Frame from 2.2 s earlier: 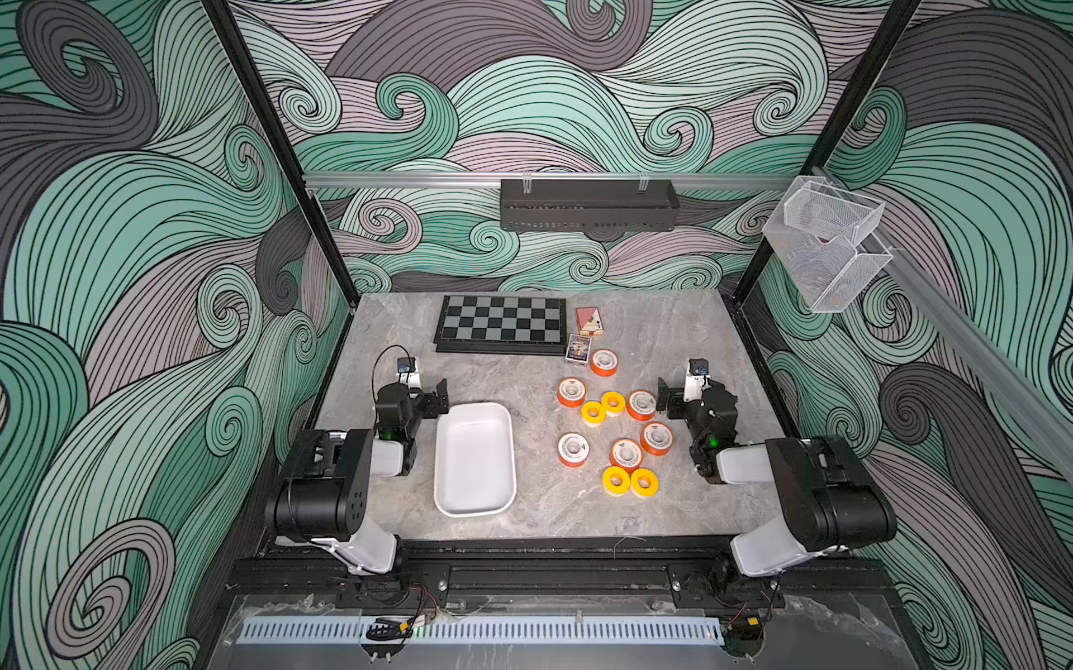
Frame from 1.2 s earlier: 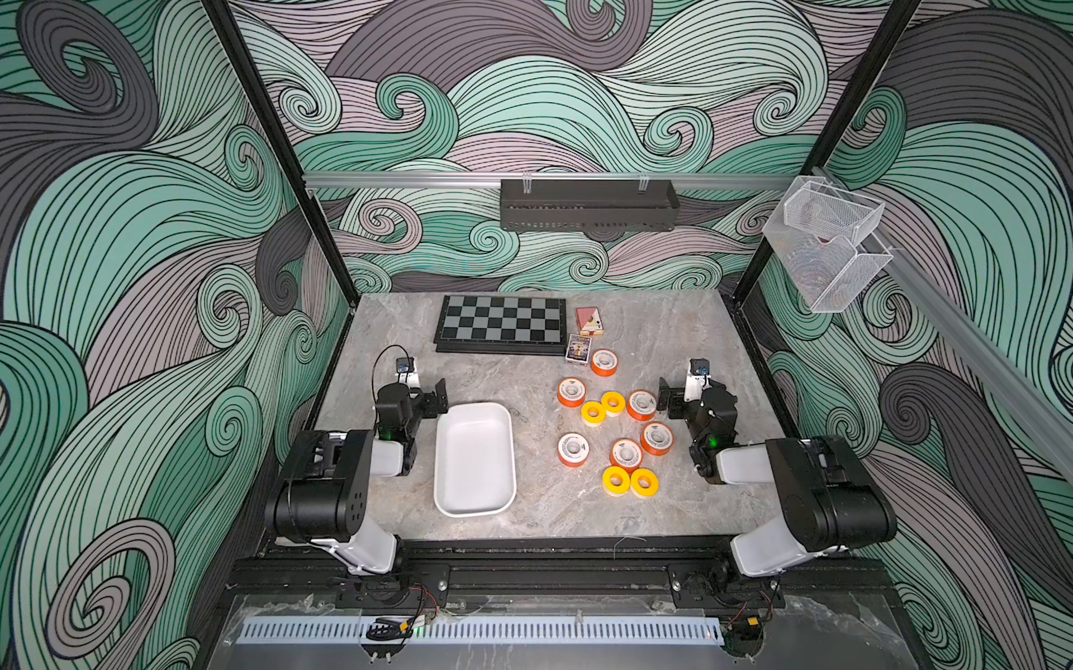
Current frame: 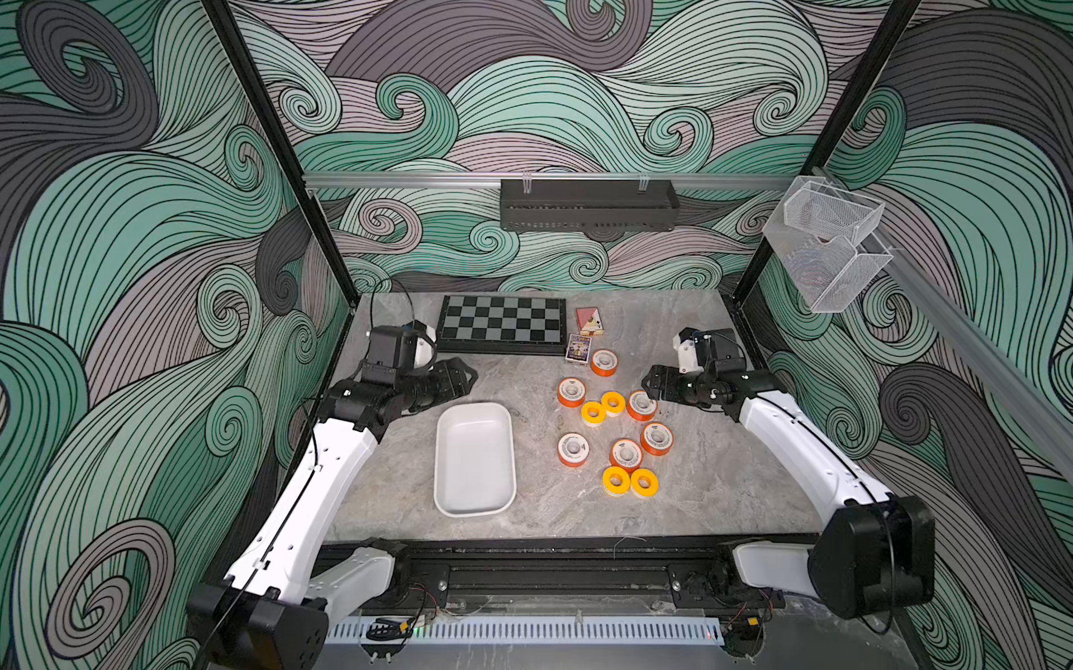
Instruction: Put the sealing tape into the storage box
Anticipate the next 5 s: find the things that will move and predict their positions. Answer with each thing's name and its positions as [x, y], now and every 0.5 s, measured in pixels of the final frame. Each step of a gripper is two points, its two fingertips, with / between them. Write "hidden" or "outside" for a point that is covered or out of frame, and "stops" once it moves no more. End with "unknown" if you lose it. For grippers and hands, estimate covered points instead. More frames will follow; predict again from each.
white storage box: [474, 457] [474, 457] [486, 455] [515, 454] [529, 455] [531, 454] [530, 454] [530, 449] stops
robot's left gripper: [449, 387]/[476, 376] [486, 453]/[513, 447] [519, 449]/[543, 447] [545, 437]/[569, 436] [537, 430]/[561, 433] [459, 457]/[486, 456] [478, 472]/[502, 470] [490, 451]/[495, 451] [489, 446]/[502, 445] [460, 422]/[487, 421] [444, 443]/[471, 443]
robot's right gripper: [643, 383]/[677, 389] [640, 395]/[673, 400] [640, 396]/[673, 401] [639, 397]/[673, 402] [639, 398]/[672, 403] [637, 399]/[669, 405] [636, 399]/[668, 405] [635, 400]/[667, 405] [635, 404]/[664, 409] [641, 392]/[664, 396] [645, 397]/[665, 400]

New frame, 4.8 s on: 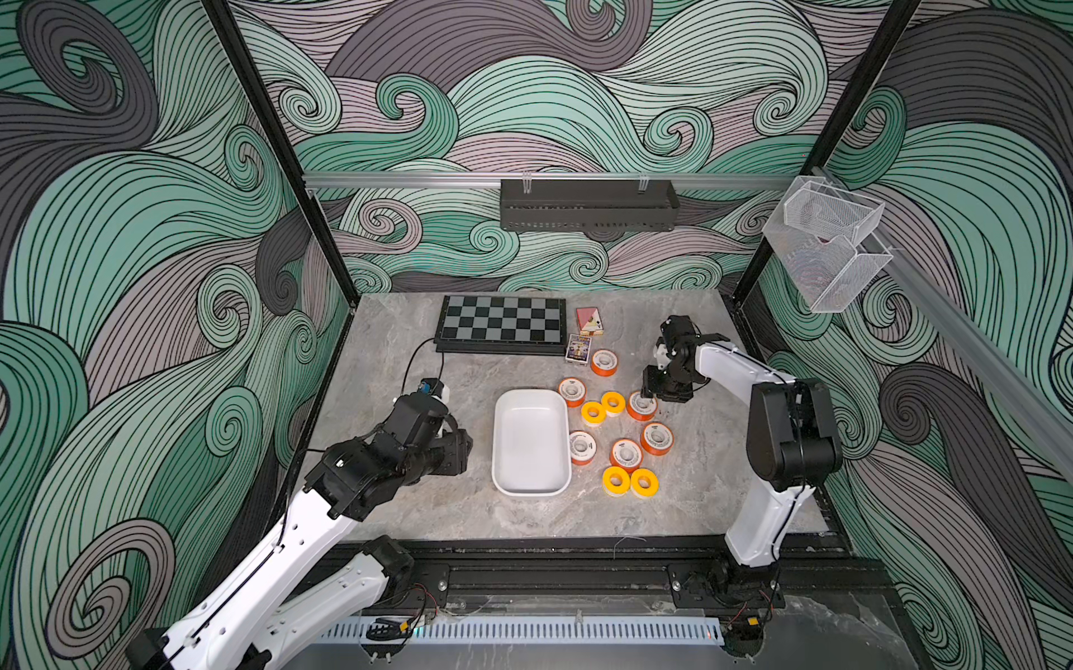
orange and white tape roll: [640, 404] [640, 404] [640, 404] [631, 391] [592, 399] [553, 409] [516, 419] [517, 419] [518, 420] [518, 420] hidden
robot's left gripper: [444, 443]/[471, 443] [444, 442]/[471, 443] [443, 442]/[471, 442] [441, 442]/[469, 442] [440, 441]/[468, 442] [440, 442]/[468, 442] [440, 442]/[468, 442] [440, 442]/[468, 442] [440, 442]/[468, 442] [465, 449]/[489, 452] [569, 441]/[591, 450]
robot's right gripper: [643, 395]/[664, 398] [642, 403]/[659, 406] [642, 405]/[654, 406] [642, 391]/[653, 392] [570, 403]/[580, 399] [527, 424]/[536, 419] [521, 416]/[531, 411] [521, 416]/[533, 409] [526, 408]/[540, 401] [625, 391]/[643, 389] [667, 420]/[685, 425]

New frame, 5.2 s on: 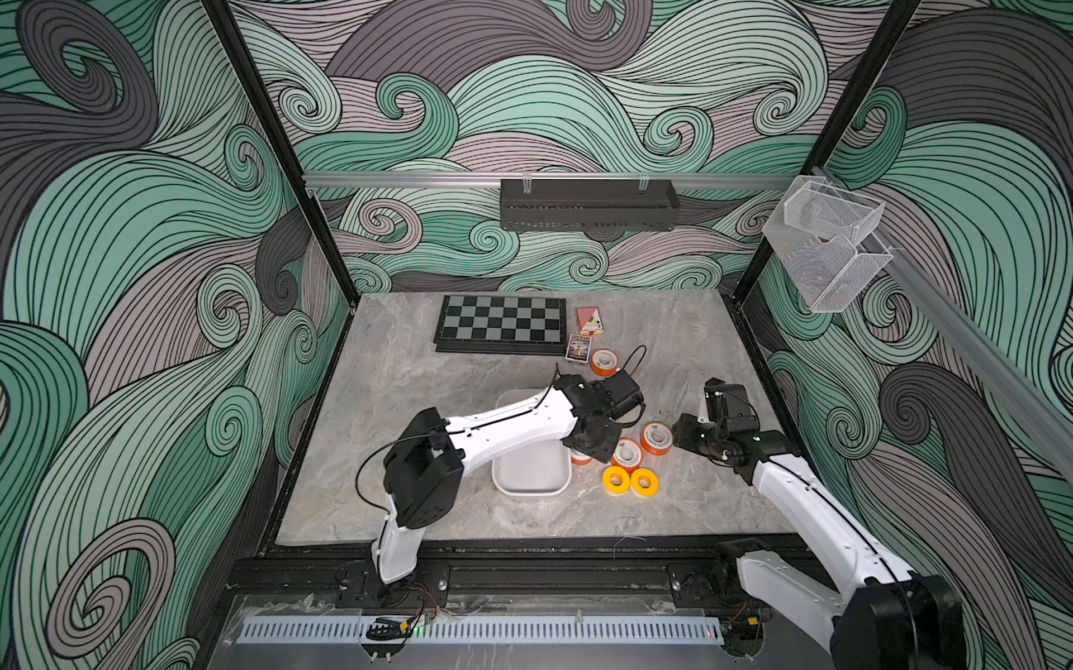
orange and white tape roll: [582, 447] [582, 447] [581, 448] [577, 448] [564, 443] [551, 438] stops
robot's left gripper: [583, 442]/[604, 451] [583, 440]/[603, 449] [581, 449]/[599, 457] [583, 450]/[595, 455] [604, 434]/[615, 438] [542, 416]/[554, 419] [547, 436]/[558, 438] [548, 435]/[562, 439] [547, 428]/[564, 433] [527, 410]/[546, 414] [478, 433]/[501, 438]
robot's right gripper: [672, 429]/[690, 435] [665, 424]/[682, 430] stops

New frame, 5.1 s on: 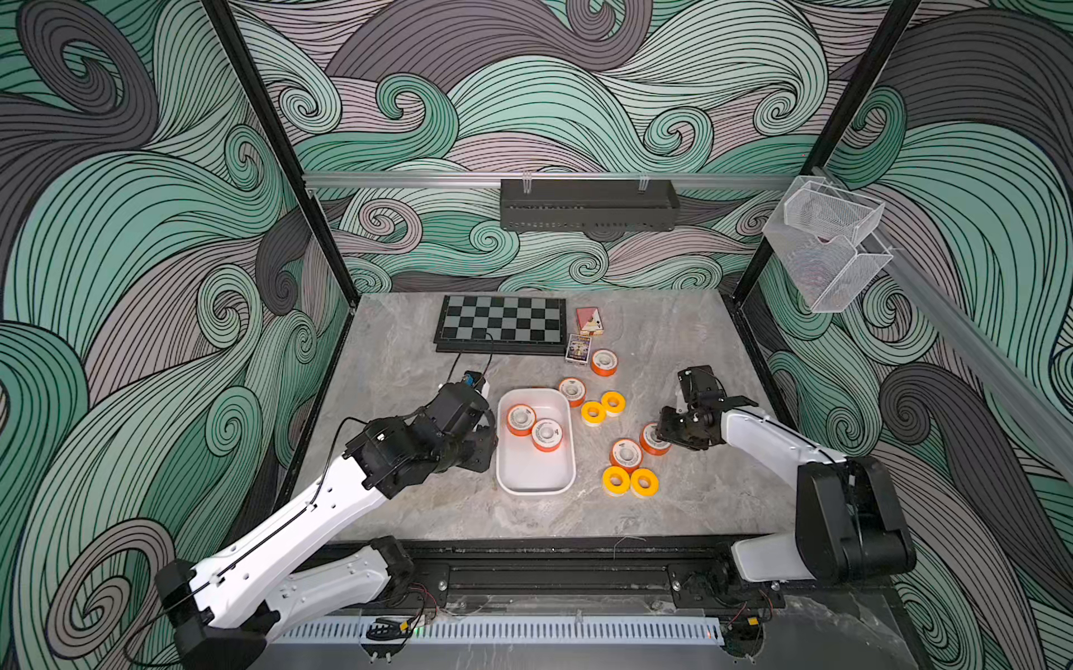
orange and white tape roll: [655, 437] [655, 437] [654, 436] [624, 413] [559, 439] [525, 459] stops
robot's left gripper: [473, 437]/[496, 442] [466, 441]/[489, 446] [461, 442]/[484, 447] [457, 441]/[480, 445] [444, 436]/[469, 439] [443, 436]/[468, 439] [443, 437]/[468, 440] [443, 437]/[468, 440] [458, 441]/[482, 445] [548, 390]/[569, 393] [576, 384]/[594, 388]
robot's right gripper: [657, 432]/[675, 437] [657, 437]/[672, 442] [658, 437]/[669, 440] [640, 413]/[650, 414] [550, 438]/[560, 434] [529, 455]/[539, 451] [526, 453]/[537, 448] [523, 448]/[536, 441] [590, 404]/[606, 401] [645, 456]/[662, 456] [649, 453]/[665, 453]

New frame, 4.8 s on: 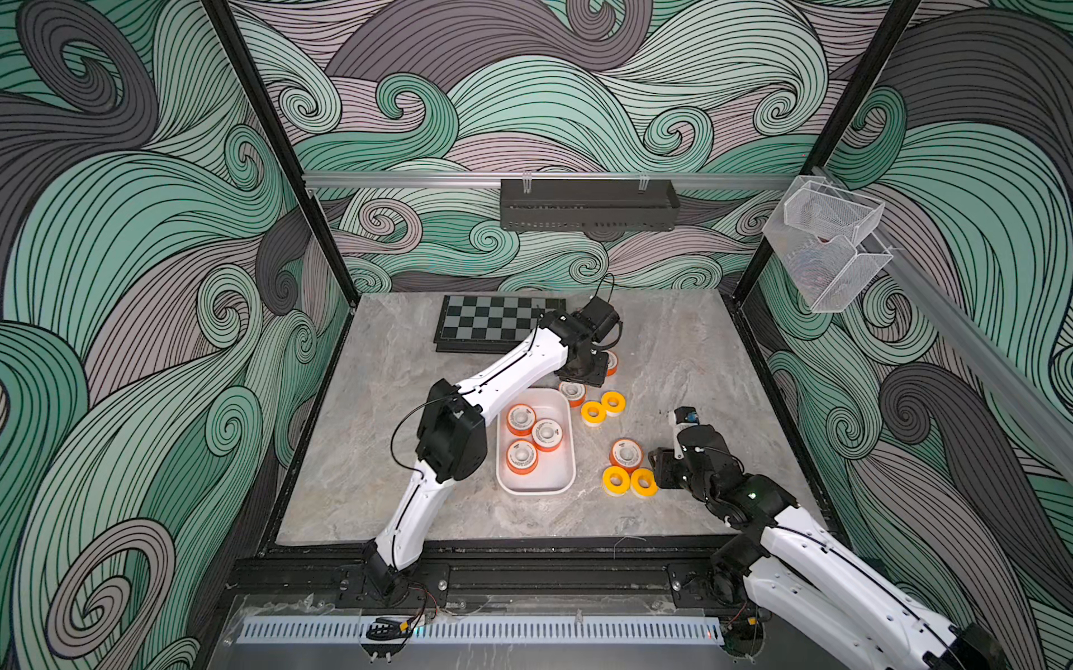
orange and white tape roll: [572, 392] [572, 392] [572, 392] [572, 392] [572, 392] [571, 392] [570, 394] [571, 394] [576, 382] hidden [535, 451]
robot's left gripper: [579, 377]/[598, 380] [578, 383]/[595, 388] [579, 385]/[595, 389] [578, 384]/[595, 388] [576, 386]/[592, 390] [575, 386]/[591, 391] [571, 393]/[586, 398] [573, 395]/[584, 399] [580, 385]/[589, 389] [576, 386]/[587, 390] [535, 448]/[546, 453]

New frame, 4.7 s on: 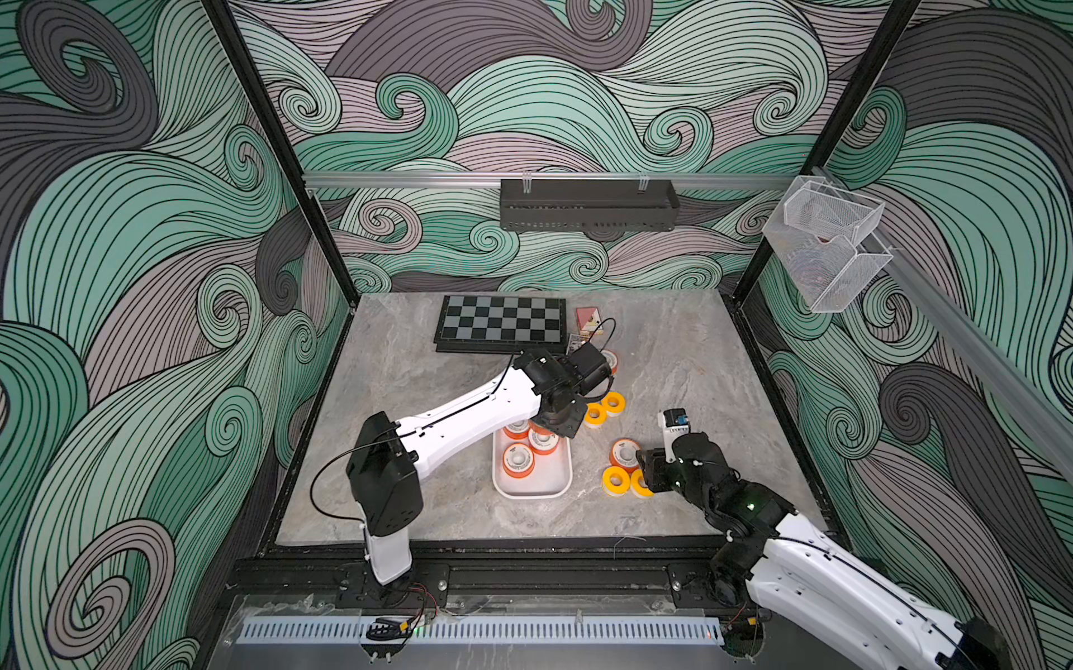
orange and white tape roll: hidden [535, 451] [538, 466] [543, 474] stops
robot's left gripper: [550, 418]/[561, 423] [542, 453]/[552, 458] [550, 470]/[560, 475] [549, 476]/[559, 481] [547, 477]/[562, 484] [548, 467]/[565, 474] [509, 436]/[530, 443] [460, 449]/[483, 455] [449, 448]/[473, 454] stops
robot's right gripper: [637, 454]/[654, 452] [636, 454]/[653, 452] [636, 454]/[654, 452] [637, 454]/[654, 452] [636, 455]/[654, 453] [635, 455]/[653, 453] [628, 452]/[649, 449] [619, 377]/[639, 379] [607, 359]/[625, 360] stops

